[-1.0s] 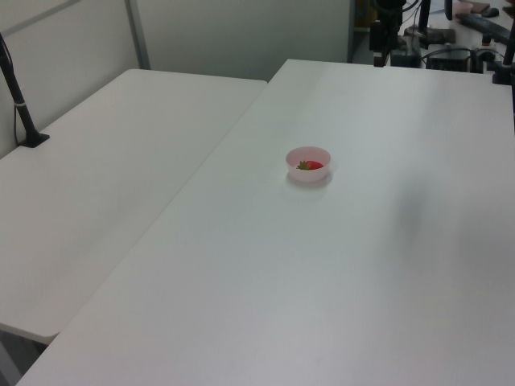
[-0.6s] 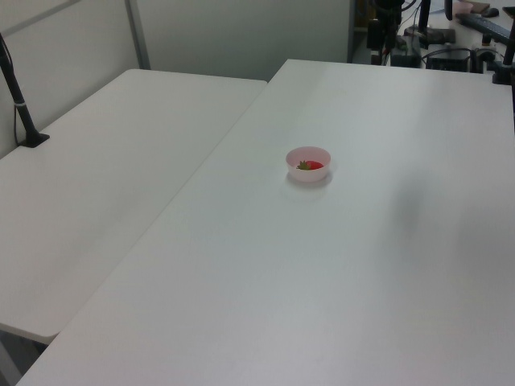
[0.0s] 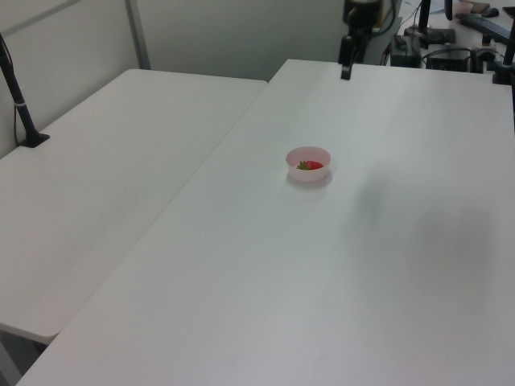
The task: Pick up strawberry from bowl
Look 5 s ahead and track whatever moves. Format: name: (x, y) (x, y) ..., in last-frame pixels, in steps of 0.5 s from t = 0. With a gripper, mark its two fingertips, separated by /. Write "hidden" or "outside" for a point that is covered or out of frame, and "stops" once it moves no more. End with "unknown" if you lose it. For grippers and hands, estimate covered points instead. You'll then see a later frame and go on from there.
red strawberry: (311, 167) (311, 167) (311, 167) (311, 167) (311, 167) (311, 166) (311, 166) (311, 166) (314, 159) (329, 133) (347, 116)
gripper: (361, 62)/(348, 78) (326, 116)/(320, 135) (314, 142)/(314, 159) (314, 156)/(315, 170) (311, 161)/(313, 172) (312, 151)/(313, 160) (314, 149)/(315, 162) (312, 159)/(311, 171) (312, 159)/(311, 168) (328, 126)/(326, 134) (349, 112)/(347, 119)

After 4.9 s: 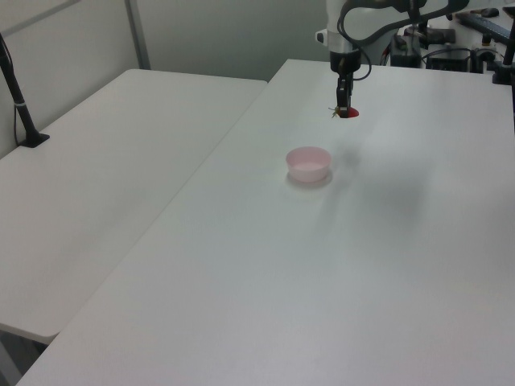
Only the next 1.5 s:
red strawberry: (346, 113) (349, 127) (355, 128) (371, 120)
gripper: (347, 111)/(345, 118) (350, 123)/(348, 131) (351, 118)/(347, 132) (347, 94)/(338, 111)

